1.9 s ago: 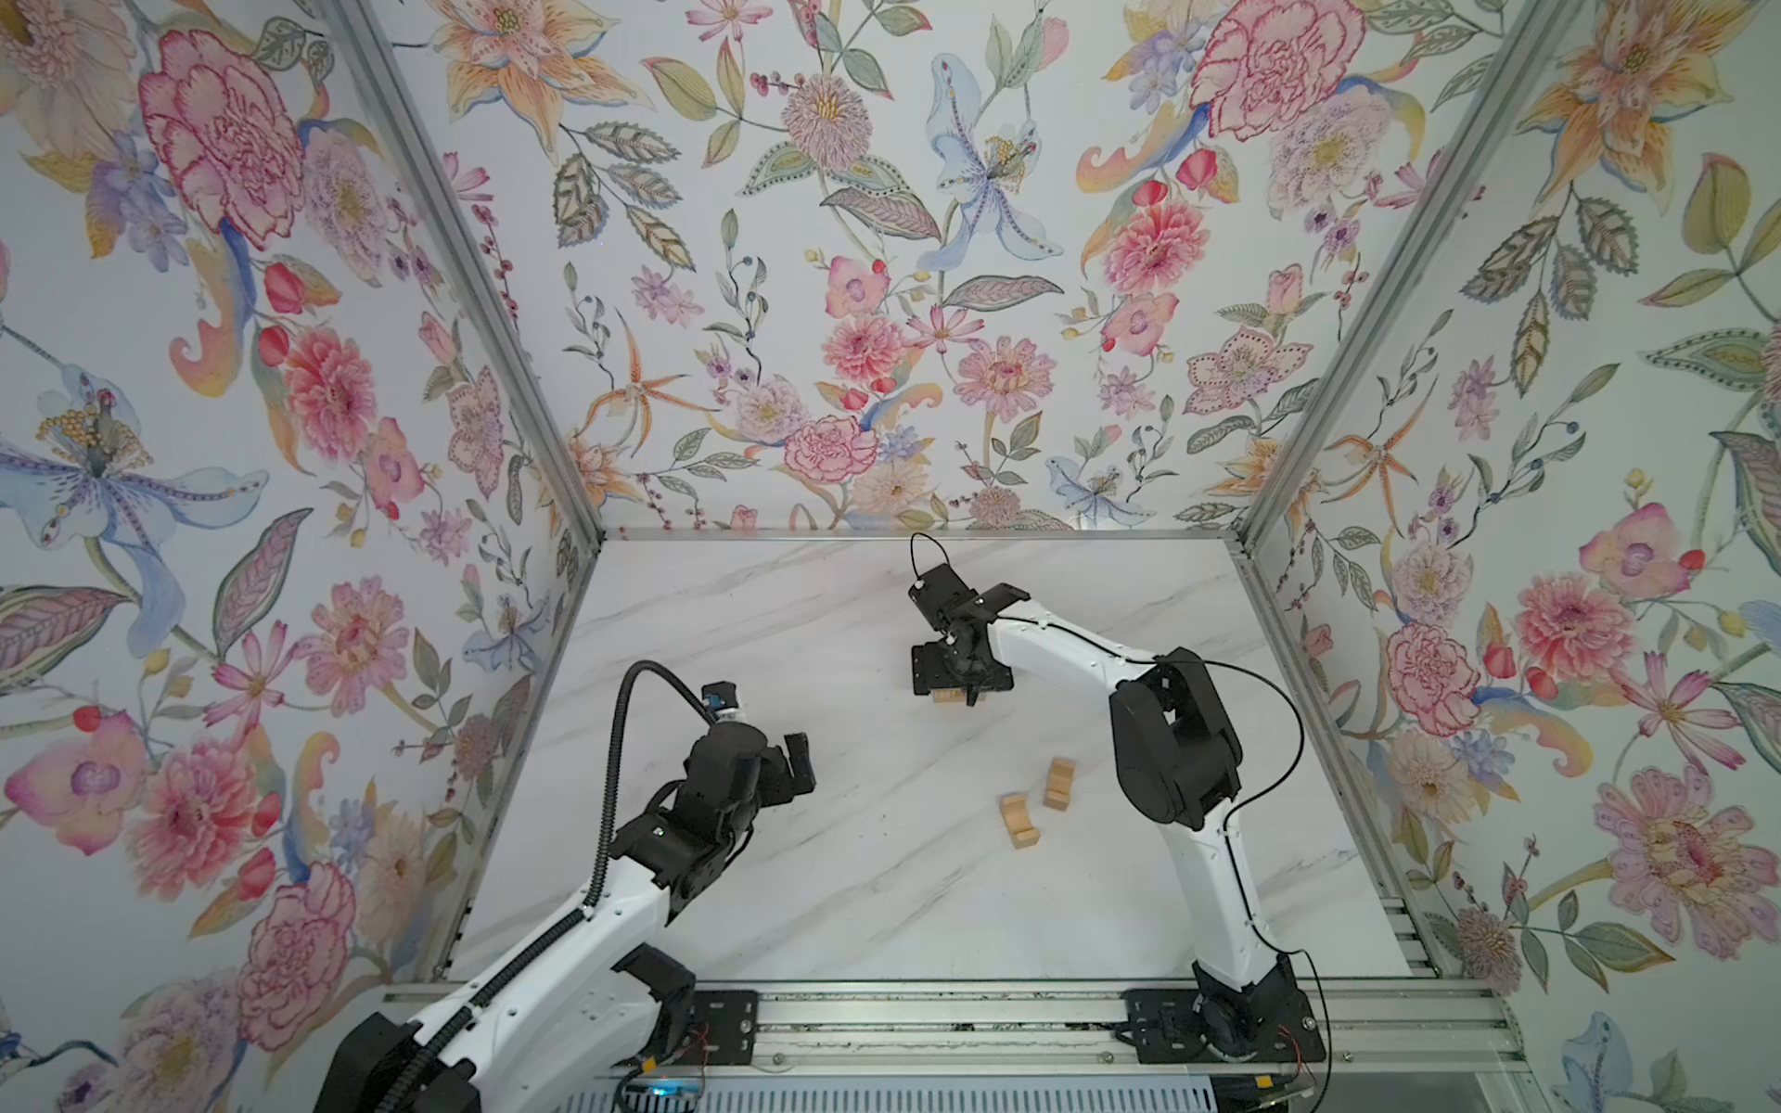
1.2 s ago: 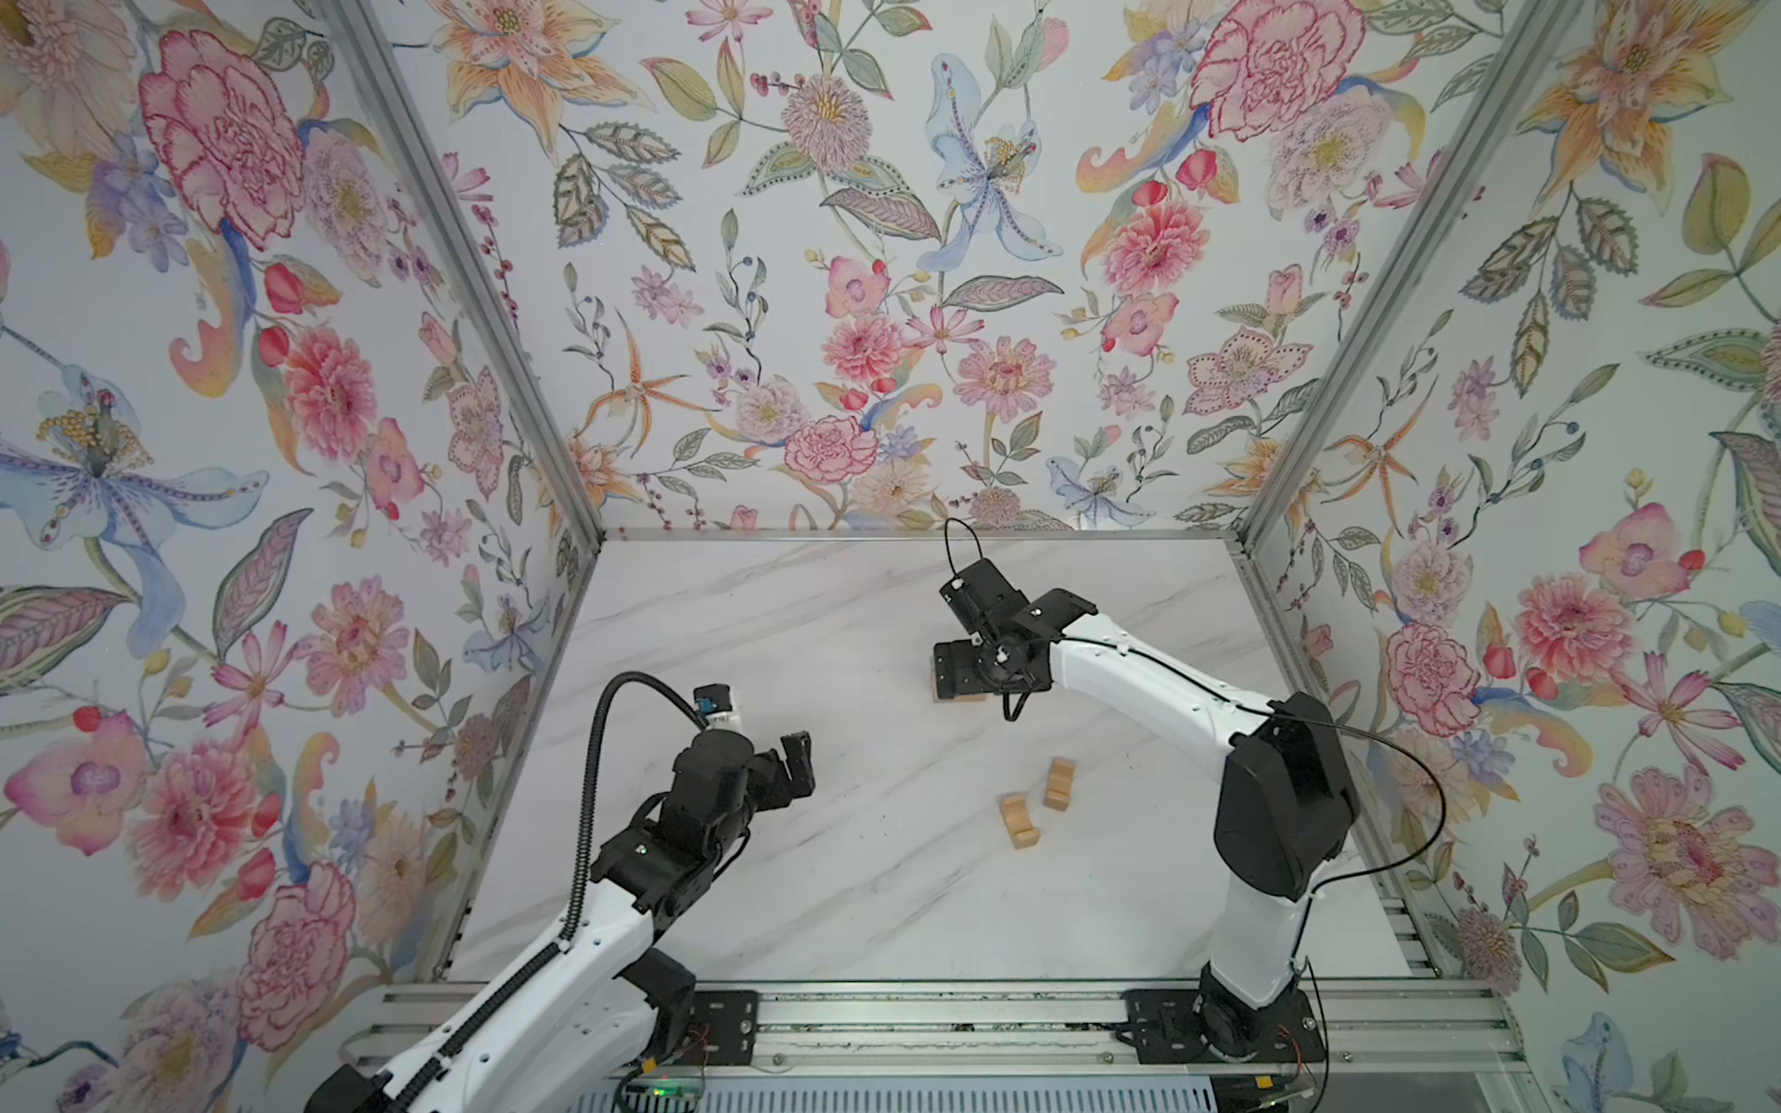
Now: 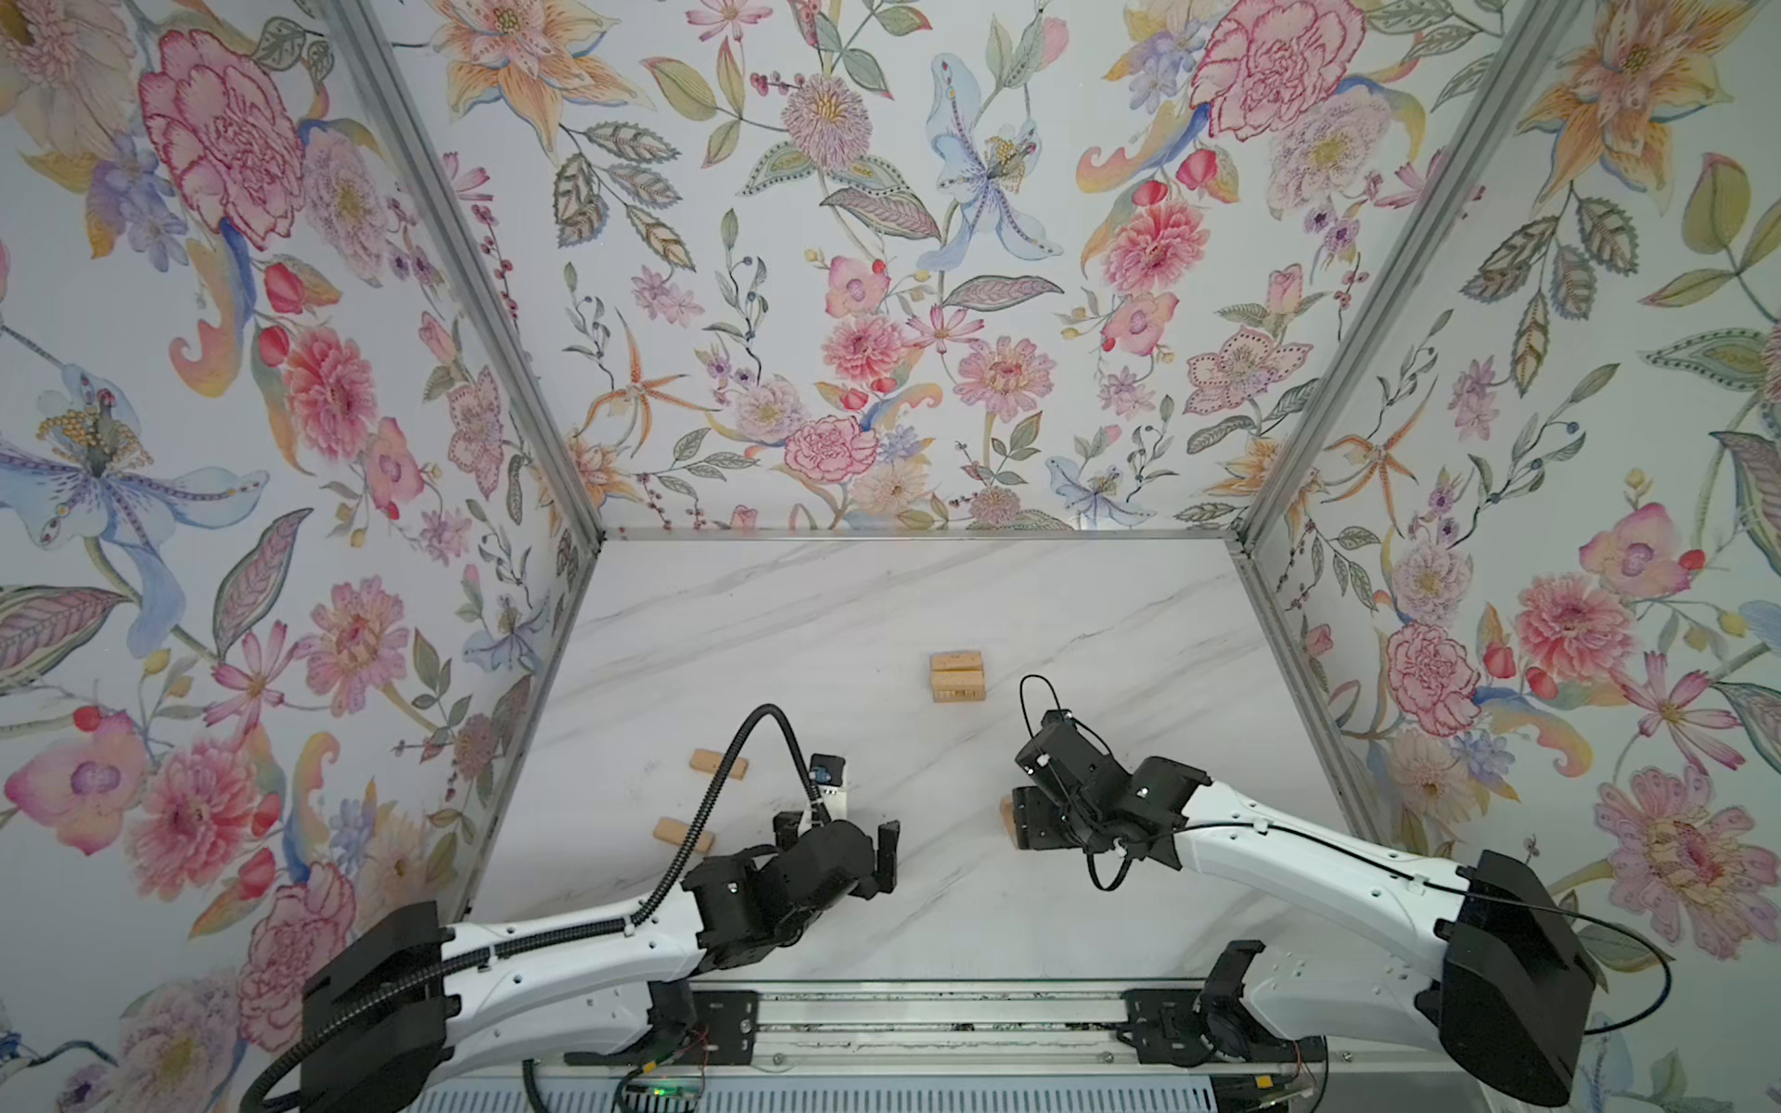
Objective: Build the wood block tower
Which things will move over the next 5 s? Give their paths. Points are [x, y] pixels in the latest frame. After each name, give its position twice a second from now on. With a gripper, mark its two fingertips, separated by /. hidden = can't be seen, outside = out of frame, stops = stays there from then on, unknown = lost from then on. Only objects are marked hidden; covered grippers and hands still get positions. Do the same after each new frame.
wood block: [1019, 818] hidden hidden hidden hidden [1010, 810] [1002, 781] [972, 717] hidden hidden hidden
robot's left gripper: [826, 816]/[898, 827] [800, 796]/[872, 801] [781, 799]/[853, 801] [779, 801]/[850, 804] [777, 799]/[848, 801] [773, 800]/[845, 803] [769, 787]/[842, 791] [767, 765]/[841, 770] [765, 750]/[837, 755] [783, 739]/[853, 749] [799, 730]/[867, 744]
robot's right gripper: [1016, 817]/[1069, 814] [1000, 838]/[1043, 832] [990, 822]/[1023, 817] [997, 827]/[1027, 821] [996, 827]/[1023, 821] [999, 823]/[1021, 818] [986, 788]/[1008, 784] [956, 718]/[977, 716] [938, 675]/[958, 673] stops

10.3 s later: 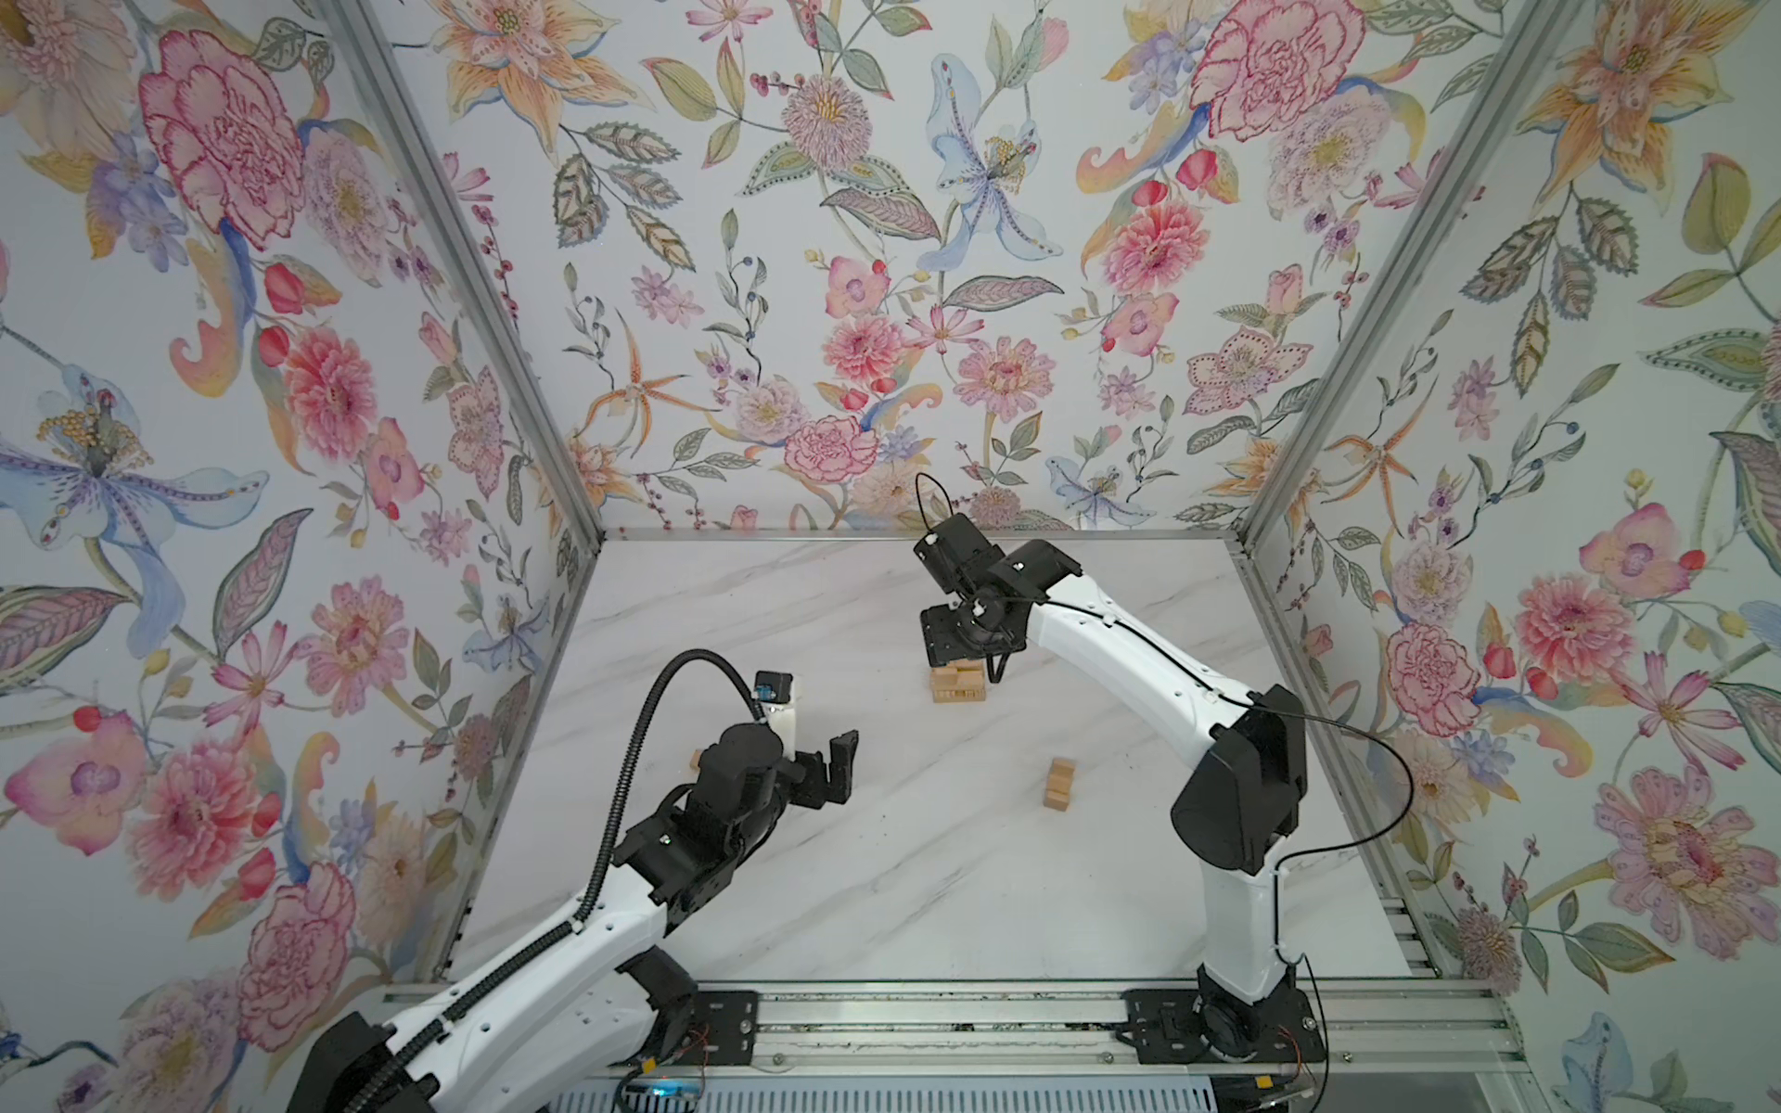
wood block: [1060, 782] [1060, 782] [1060, 782] hidden [1060, 782] [1060, 782] [1060, 782] [1035, 737] [1009, 691] [989, 661] [978, 654]
robot's left gripper: [786, 724]/[857, 736] [846, 767]/[917, 793] [886, 807]/[957, 840] [881, 802]/[954, 832] [863, 795]/[935, 821] [852, 789]/[925, 812] [847, 782]/[919, 805] [828, 772]/[902, 791] [816, 746]/[890, 762] [815, 725]/[889, 740] [805, 719]/[879, 733]
robot's right gripper: [936, 648]/[987, 638] [1035, 736]/[1089, 735] [1057, 784]/[1109, 787] [1045, 788]/[1093, 792] [1040, 787]/[1079, 791] [1045, 785]/[1069, 787] [1041, 781]/[1062, 783] [1026, 744]/[1046, 746] [994, 690]/[1013, 692] [974, 661]/[992, 662] [965, 657]/[984, 658]

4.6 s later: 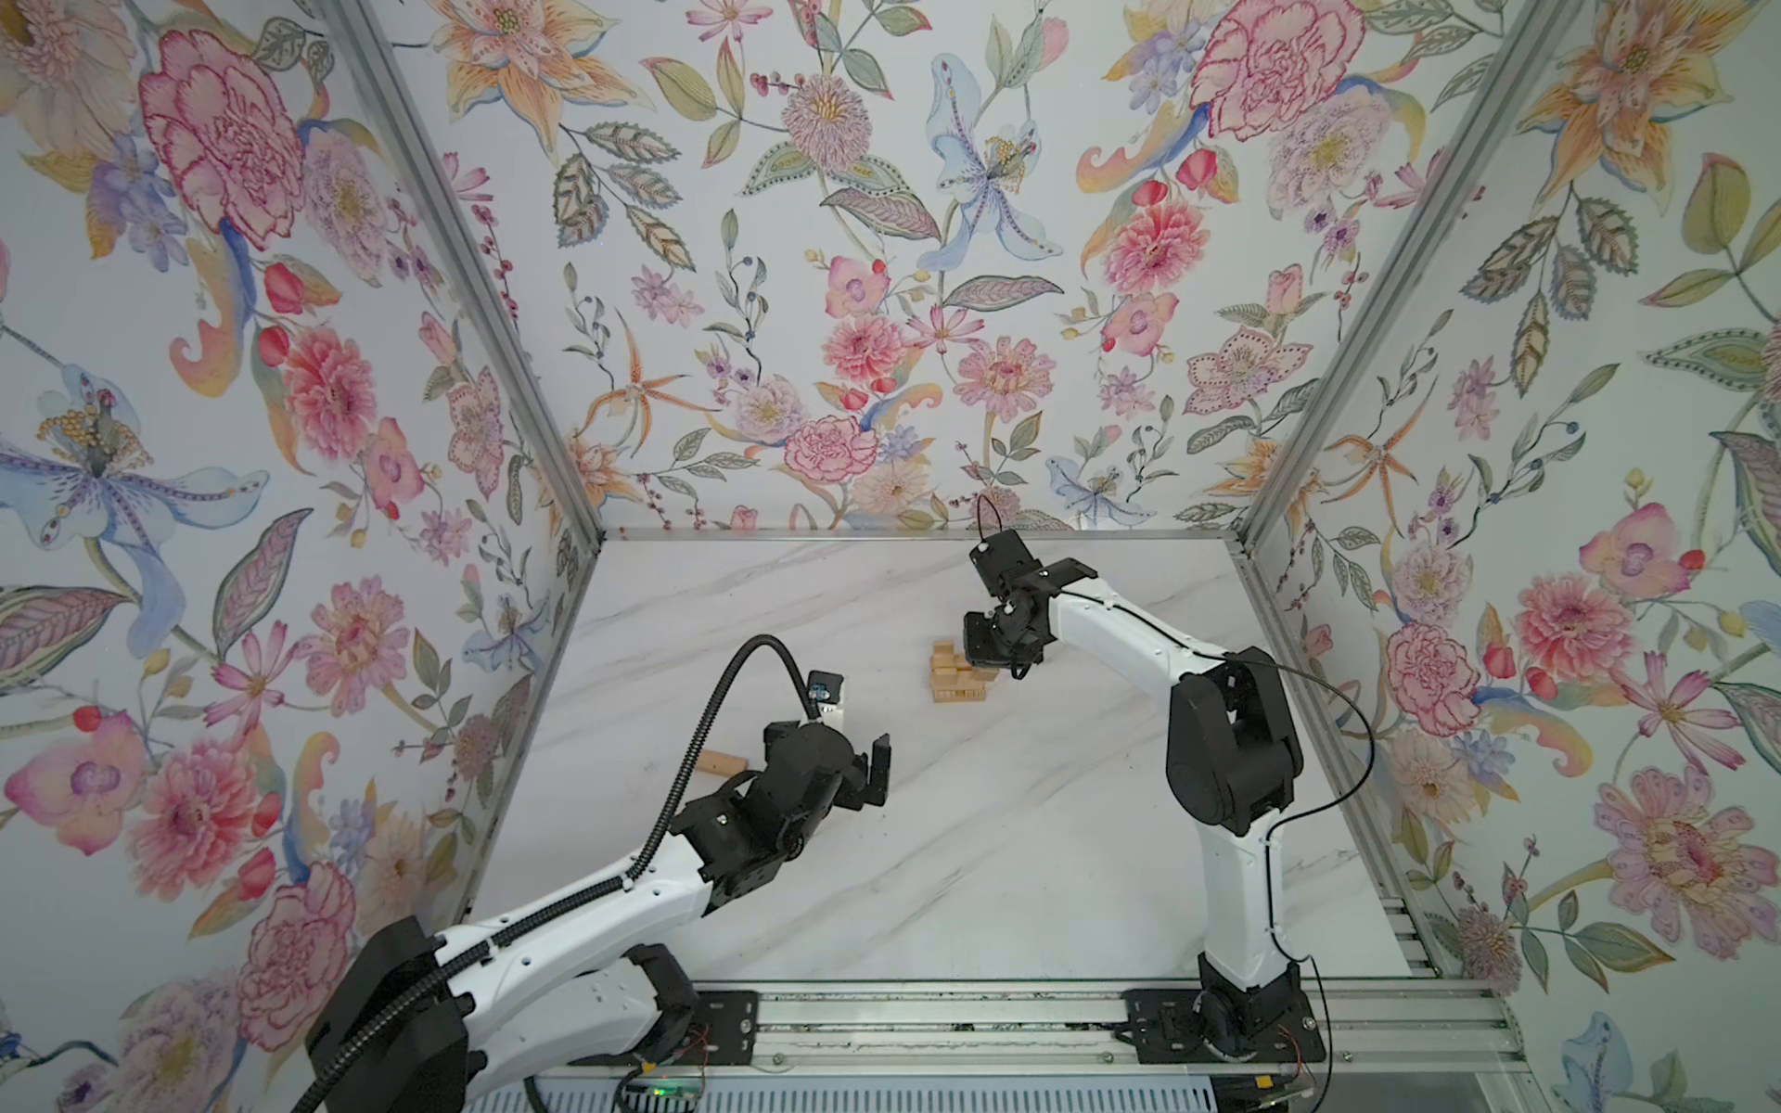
robot's left gripper: [812, 724]/[886, 739] [806, 719]/[880, 733] [805, 718]/[878, 731] [803, 717]/[877, 729] [802, 717]/[875, 729] [800, 715]/[874, 727] [793, 713]/[868, 725] [783, 712]/[859, 723] [771, 711]/[847, 720] stops
robot's right gripper: [971, 659]/[990, 660] [965, 657]/[984, 659] [961, 654]/[981, 655] [958, 659]/[980, 661] [956, 659]/[981, 661] [955, 655]/[985, 656] [942, 647]/[996, 649] [928, 650]/[985, 649] [928, 656]/[985, 653] stops

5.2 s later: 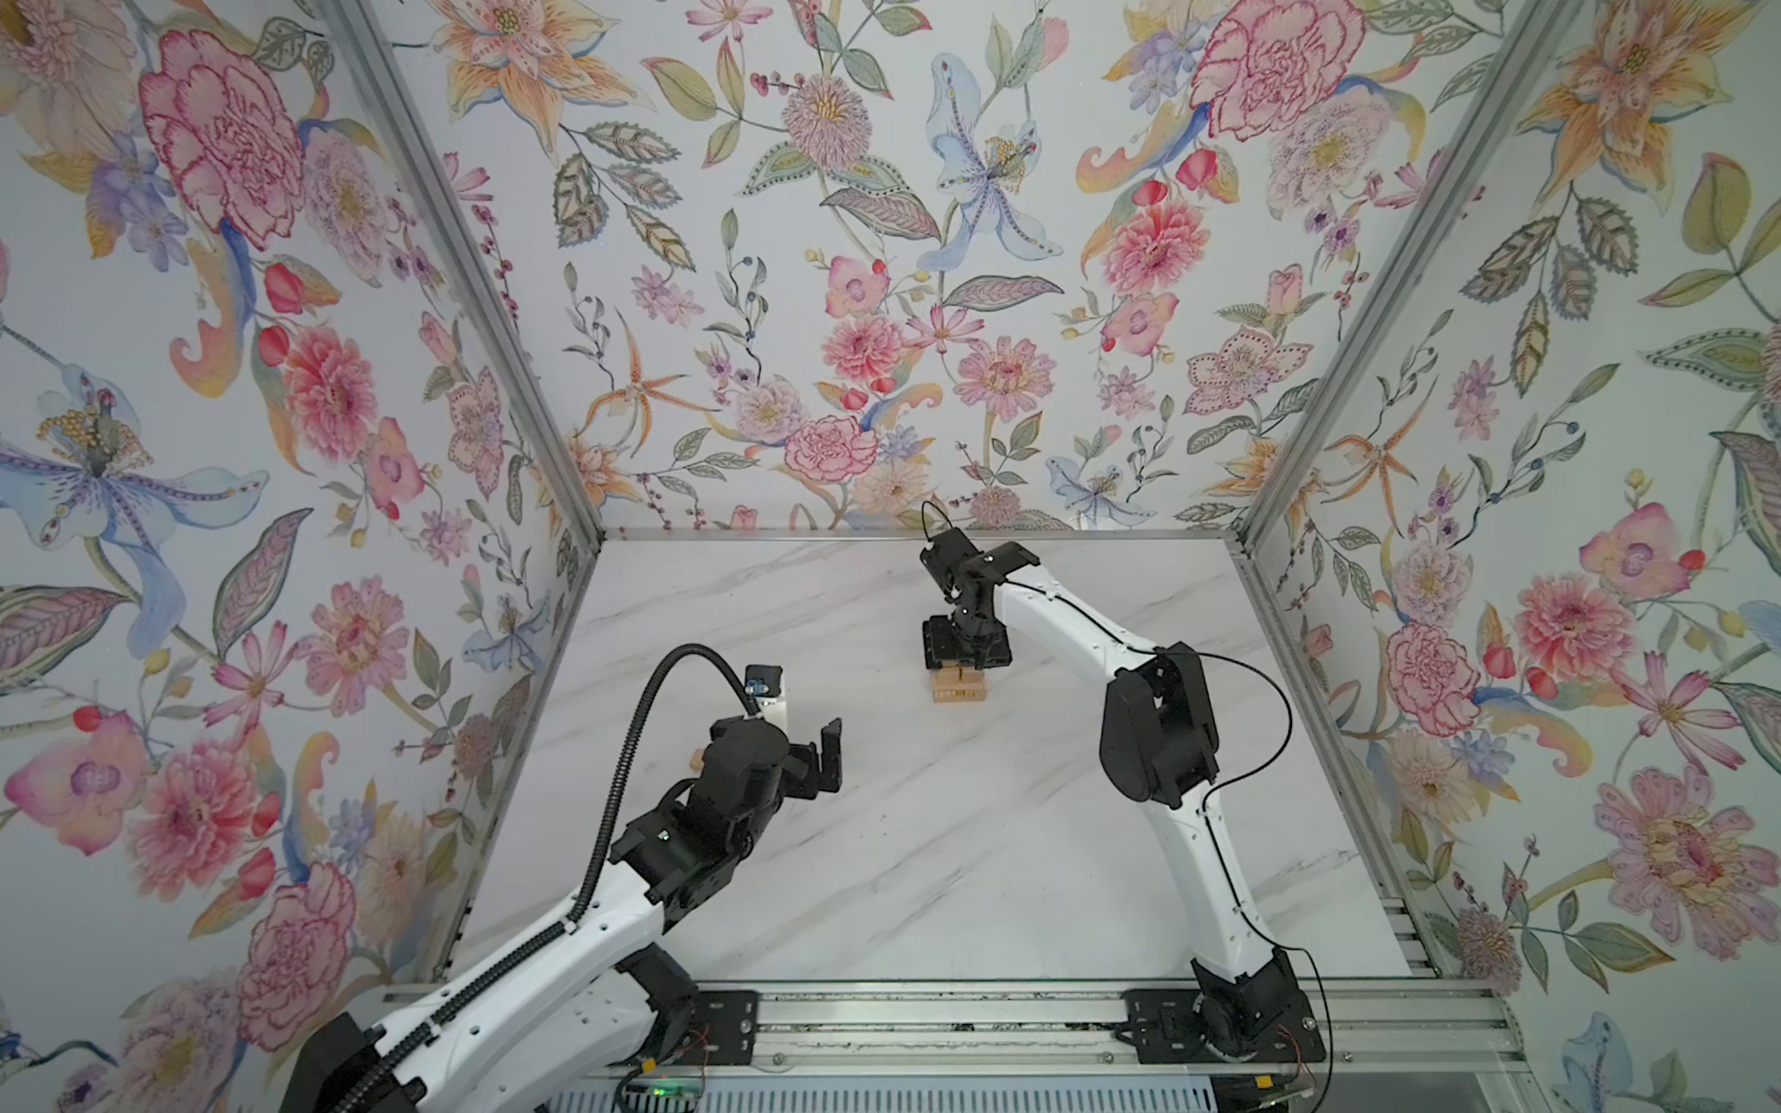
robot's left gripper: [763, 716]/[838, 723] [761, 714]/[837, 721] [760, 715]/[836, 723] [757, 715]/[833, 721] [757, 715]/[832, 721] [755, 716]/[830, 721] [754, 716]/[829, 721] [753, 716]/[828, 721] [755, 717]/[829, 722] [742, 733]/[817, 732] [723, 773]/[795, 755]
robot's right gripper: [932, 666]/[979, 664] [927, 668]/[981, 665] [927, 656]/[991, 652] [920, 649]/[983, 646] [920, 654]/[983, 650] [923, 658]/[984, 653] [926, 658]/[981, 654] [928, 658]/[983, 654] [923, 653]/[984, 648] [943, 616]/[1013, 610] [1010, 726]/[1082, 720]

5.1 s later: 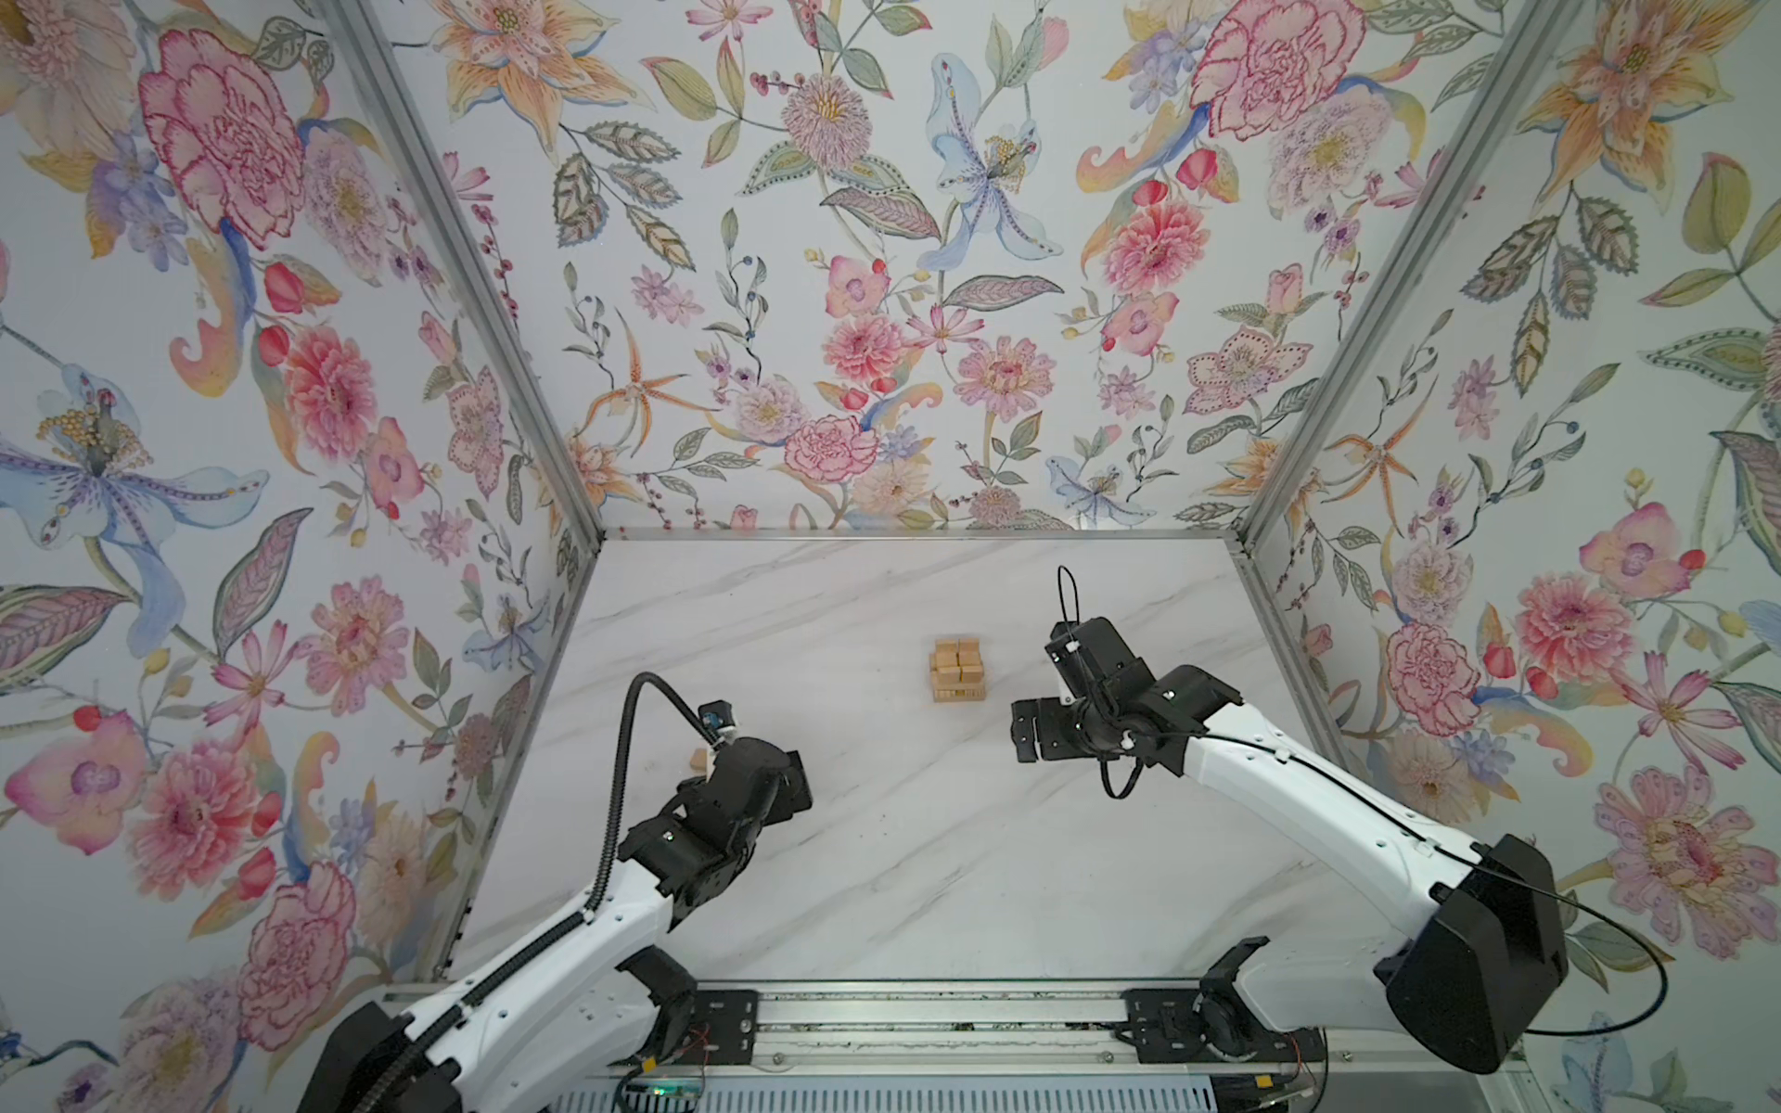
robot's left gripper: [722, 779]/[794, 760] [694, 796]/[756, 753] [699, 782]/[756, 737] [703, 781]/[752, 737] [710, 764]/[740, 736] [716, 760]/[740, 741] [767, 745]/[786, 735] [789, 743]/[806, 738] [831, 753]/[850, 751] [880, 681]/[899, 680] [905, 665]/[923, 664]
robot's right gripper: [1014, 733]/[1086, 728] [1025, 740]/[1095, 736] [1025, 745]/[1094, 742] [1026, 745]/[1094, 742] [1023, 748]/[1090, 745] [1019, 746]/[1086, 744] [1019, 750]/[1086, 747] [1021, 750]/[1088, 748] [1025, 750]/[1092, 748] [1035, 746]/[1103, 746] [1045, 748]/[1115, 748]

